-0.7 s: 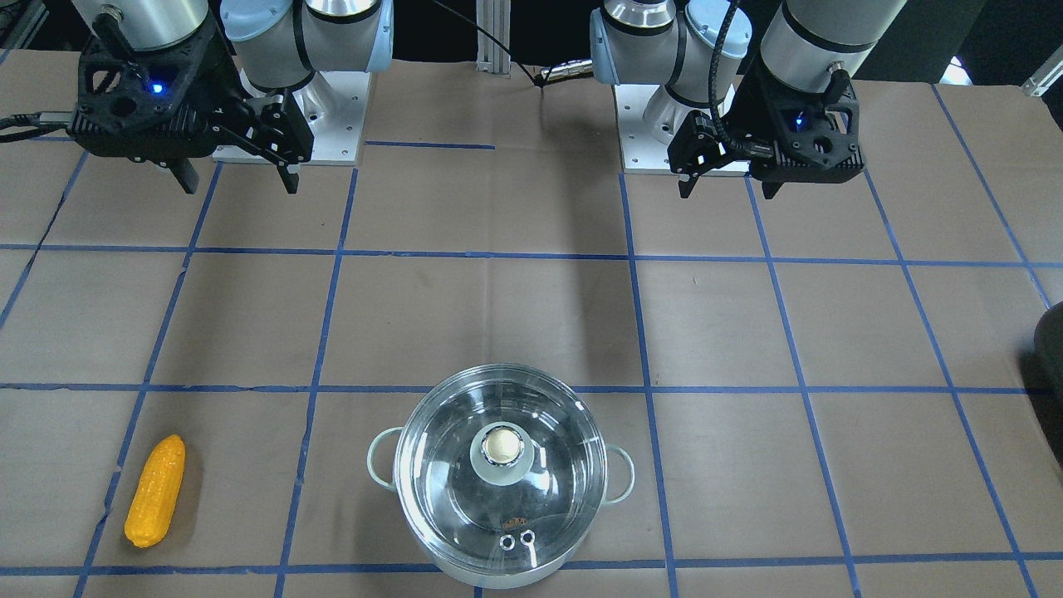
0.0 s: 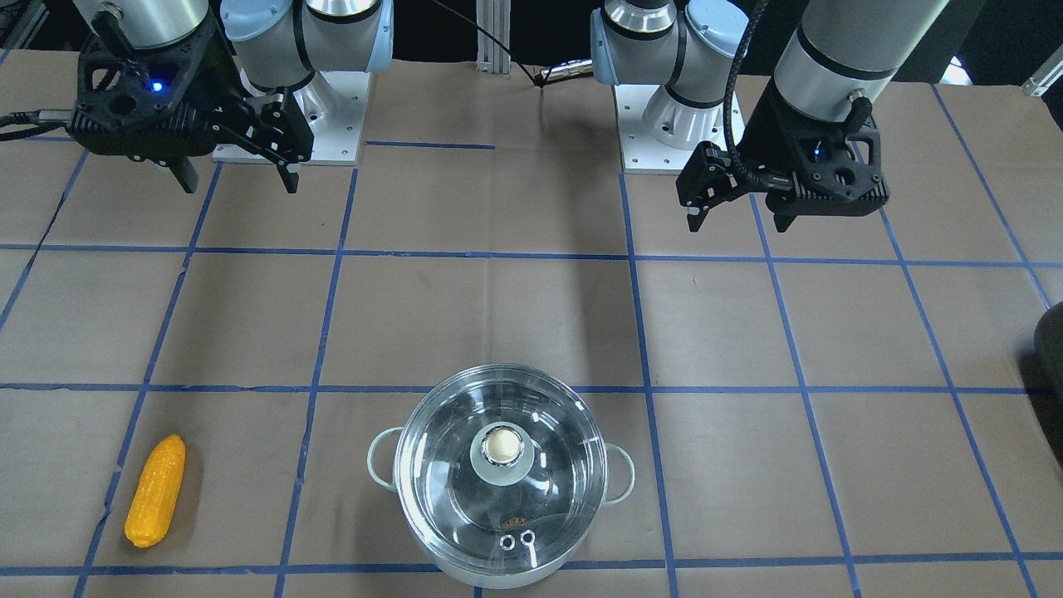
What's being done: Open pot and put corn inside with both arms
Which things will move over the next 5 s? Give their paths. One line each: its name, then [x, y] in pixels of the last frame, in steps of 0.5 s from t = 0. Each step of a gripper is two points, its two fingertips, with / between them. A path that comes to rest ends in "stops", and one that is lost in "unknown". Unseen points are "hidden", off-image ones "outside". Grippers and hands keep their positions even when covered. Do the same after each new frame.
yellow corn cob: [156, 490] [156, 490] [156, 490] [156, 490] [156, 490] [156, 490] [156, 490] [165, 496] [190, 508] [407, 488] [473, 493]
glass pot lid: [502, 463] [502, 463] [502, 463] [502, 463] [502, 463] [515, 458] [538, 448] [625, 449] [769, 461] [760, 480] [754, 483]
robot's left gripper: [773, 227]/[694, 227] [747, 312]/[659, 311] [621, 426]/[534, 427] [562, 456]/[481, 461] [540, 449]/[462, 455] [523, 453]/[469, 456] [525, 444]/[481, 446] [682, 422]/[637, 420] [795, 451]/[757, 447] [785, 473]/[750, 469] [792, 468]/[737, 465]
robot's right gripper: [293, 195]/[201, 195] [293, 195]/[201, 195] [293, 195]/[201, 195] [290, 197]/[198, 197] [178, 279]/[87, 274] [151, 467]/[76, 463] [179, 513]/[118, 510] [182, 504]/[147, 502] [217, 521]/[186, 521] [445, 484]/[413, 485] [516, 493]/[486, 494]

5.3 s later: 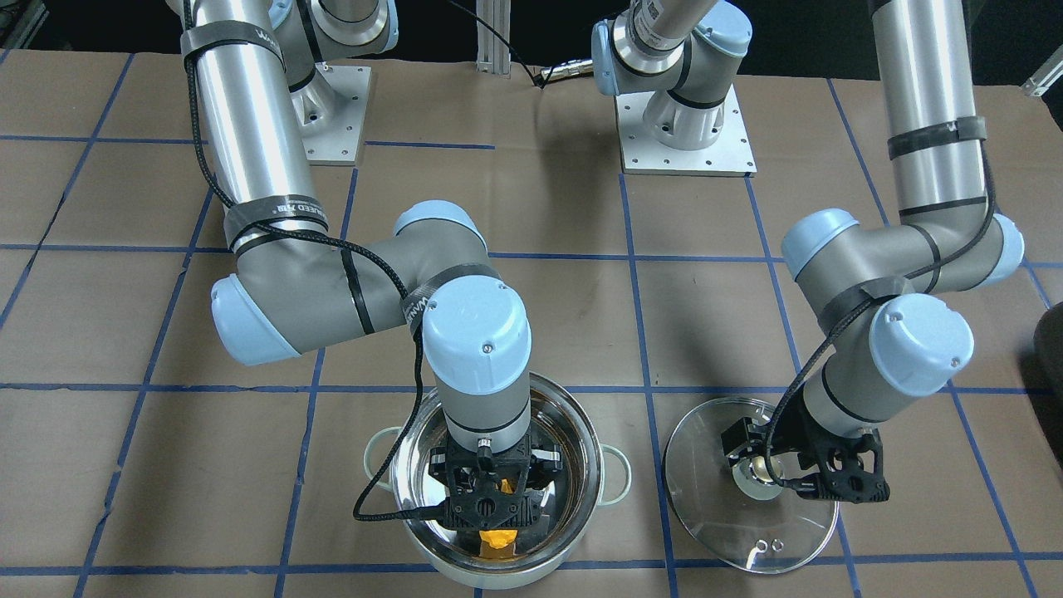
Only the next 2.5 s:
robot's left gripper: [804, 440]/[737, 439] [825, 326]/[749, 324] [778, 251]/[697, 247] [759, 239]/[678, 233] stops
robot's right gripper: [518, 496]/[489, 497] [528, 489]/[475, 492] [515, 422]/[432, 425] [406, 265]/[317, 260] [341, 231]/[251, 223] [337, 230]/[248, 222]

